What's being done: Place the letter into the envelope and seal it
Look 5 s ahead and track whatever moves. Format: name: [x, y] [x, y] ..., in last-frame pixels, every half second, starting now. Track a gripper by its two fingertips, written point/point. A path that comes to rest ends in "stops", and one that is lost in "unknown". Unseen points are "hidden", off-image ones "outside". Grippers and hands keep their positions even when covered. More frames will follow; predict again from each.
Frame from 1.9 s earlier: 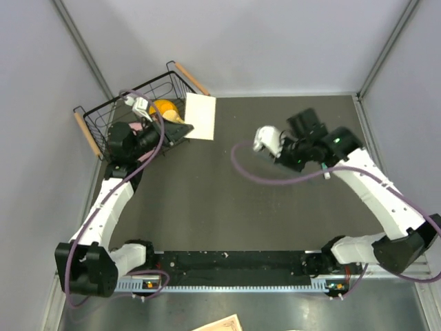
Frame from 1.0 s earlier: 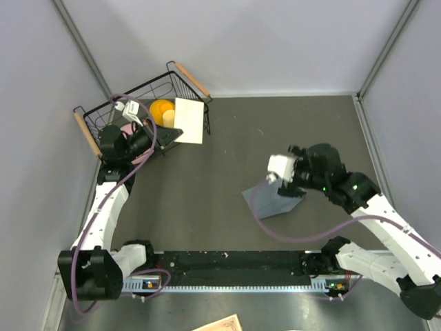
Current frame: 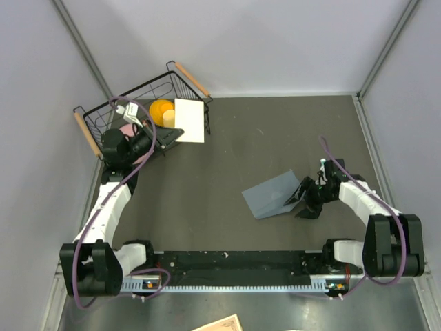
cream paper letter: [189, 121] [189, 120] [186, 125] [174, 134] [178, 137] [199, 160] [211, 172] [223, 184] [231, 190] [232, 190] [235, 194]
blue-grey envelope: [273, 195] [271, 194] [269, 205] [256, 197] [255, 200] [254, 200] [249, 201] [243, 203] [240, 204] [238, 205] [237, 207]
robot's left gripper: [182, 130]/[182, 130] [182, 129]/[182, 129] [179, 133]/[179, 133] [166, 143]/[166, 143] [167, 141]/[167, 141] [185, 164]/[185, 164] [205, 183]/[205, 183] [216, 192]/[216, 192] [220, 184]/[220, 184] [221, 180]/[221, 180] [225, 187]/[225, 187]
robot's right gripper: [285, 205]/[295, 215] [287, 198]/[287, 198] [276, 191]/[276, 191] [253, 191]/[246, 175] [261, 177]/[265, 164] [254, 182]/[259, 175] [253, 186]/[253, 186] [244, 186]/[244, 186] [240, 187]/[240, 187] [238, 187]/[238, 187] [236, 189]/[236, 189]

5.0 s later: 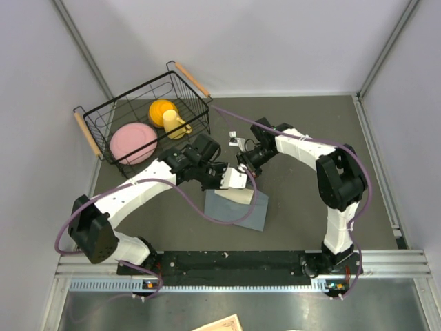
cream paper letter: [235, 193] [237, 198] [238, 201] [239, 204] [241, 207] [241, 208] [243, 209] [250, 197] [255, 188] stops
blue-grey envelope: [237, 207] [236, 210] [237, 208] [238, 208] [239, 207] [240, 207] [242, 208] [249, 196] [254, 185] stops
robot's left gripper: [224, 187]/[224, 187] [227, 193]/[227, 193] [228, 200]/[228, 200] [228, 203]/[228, 203] [229, 206]/[229, 206] [230, 206]/[229, 207] [229, 190]/[225, 210] [208, 166]/[216, 188] [200, 153]/[216, 170] [195, 140]/[214, 154] [196, 142]/[215, 153]
robot's right gripper: [236, 189]/[236, 189] [236, 192]/[236, 192] [236, 191]/[236, 191] [236, 192]/[236, 192] [237, 194]/[237, 194] [237, 195]/[237, 195] [241, 193]/[241, 193] [251, 177]/[251, 177] [258, 167]/[262, 159] [303, 145]/[321, 130] [317, 164]/[335, 162]

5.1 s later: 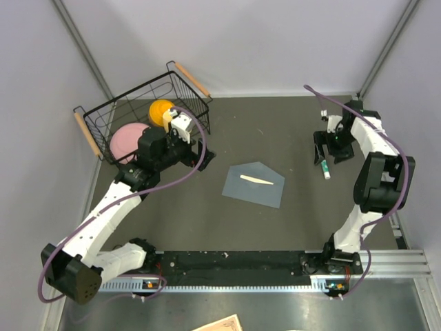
green and white glue stick: [325, 169] [325, 169] [325, 169] [319, 165] [297, 153] [258, 135] [247, 137] [246, 139] [245, 141] [243, 142] [254, 113]
small white glue cap: [327, 177] [327, 177] [327, 177] [321, 173] [299, 162] [259, 147] [247, 149] [246, 151] [245, 153] [243, 154] [238, 185]
robot's left gripper: [196, 142]/[215, 153] [197, 148]/[214, 157] [198, 148]/[214, 157] [199, 150]/[214, 158] [211, 160]/[223, 172] [229, 156]/[233, 166] [244, 155]/[245, 164] [246, 151]/[248, 158] [247, 152]/[248, 158] [247, 155]/[247, 156] [240, 187]/[240, 188]
robot's right gripper: [316, 164]/[334, 163] [320, 171]/[332, 170] [322, 170]/[330, 170] [324, 169]/[328, 168] [300, 140]/[301, 140] [253, 135]/[253, 134] [244, 135]/[244, 134] [242, 137]/[242, 136] [242, 141]/[242, 141] [242, 140]/[242, 139] [252, 110]/[252, 110]

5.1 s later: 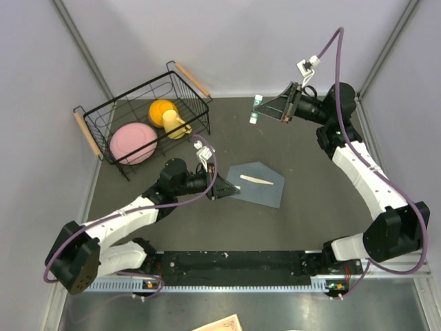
green and white glue stick: [256, 110] [260, 124] [261, 135] [261, 137] [260, 138] [260, 138] [260, 139] [260, 158] [256, 181] [248, 201] [241, 219]
small white glue cap: [238, 189] [198, 155] hidden hidden hidden hidden hidden hidden hidden hidden hidden
robot's left gripper: [238, 189]/[239, 190] [196, 156]/[198, 158] [181, 184]/[183, 186] [183, 189]/[185, 190] [182, 187]/[189, 193] [181, 185]/[191, 194] [180, 183]/[192, 194] [191, 171]/[200, 186] [221, 187]/[216, 205] [239, 200]/[230, 216] [240, 210]/[232, 221]
robot's right gripper: [253, 109]/[253, 109] [259, 123]/[260, 123] [260, 134]/[260, 134] [260, 136]/[260, 136] [259, 137]/[260, 137] [259, 138]/[260, 138] [259, 138]/[260, 138] [260, 151]/[260, 150] [249, 202]/[249, 201] [242, 218]/[242, 217] [239, 219]/[238, 218]

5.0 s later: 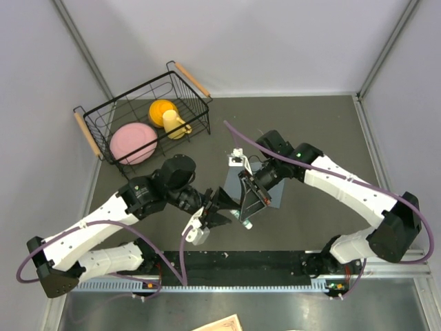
green and white glue stick: [241, 219] [241, 220] [240, 212] [239, 206] [240, 205] [239, 210] [244, 196] [248, 173] hidden hidden hidden
robot's left gripper: [240, 209]/[232, 222] [235, 217]/[235, 217] [231, 209]/[231, 211] [233, 201]/[232, 205] [234, 201]/[233, 205] [232, 207]/[231, 209] [219, 190]/[216, 211] [219, 178]/[224, 181] [228, 177]/[232, 175] [235, 178]/[238, 177] [236, 179]/[236, 179]
robot's right gripper: [239, 219]/[238, 218] [239, 222]/[238, 220] [242, 215]/[239, 205] [240, 209]/[239, 205] [240, 209]/[240, 208] [239, 215]/[238, 213] [242, 204]/[242, 202] [248, 174]/[248, 171] [246, 176]/[246, 173] [245, 177]/[245, 175] [244, 180]/[244, 177]

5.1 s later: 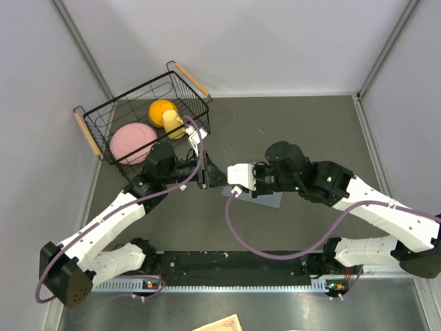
green and white glue stick: hidden [237, 203] [238, 213] [240, 195] [242, 177] hidden hidden hidden [237, 199] [239, 212] [243, 187]
robot's left gripper: [235, 181]/[235, 181] [230, 195]/[230, 198] [229, 211]/[228, 212] [217, 175]/[217, 196] [223, 169]/[227, 175] [228, 176]/[231, 174] [232, 174]/[234, 172] [233, 174]/[233, 174] [226, 203]/[225, 206] [229, 204]/[230, 206] [211, 159]/[215, 184]
robot's right gripper: [244, 182]/[244, 179] [239, 202]/[238, 200] [237, 219]/[237, 218] [241, 198]/[241, 196] [244, 177]/[244, 175] [244, 171]/[244, 168] [242, 173]/[242, 171] [242, 175]/[242, 173] [233, 211]/[233, 210] [236, 218]/[236, 218] [247, 180]/[247, 177]

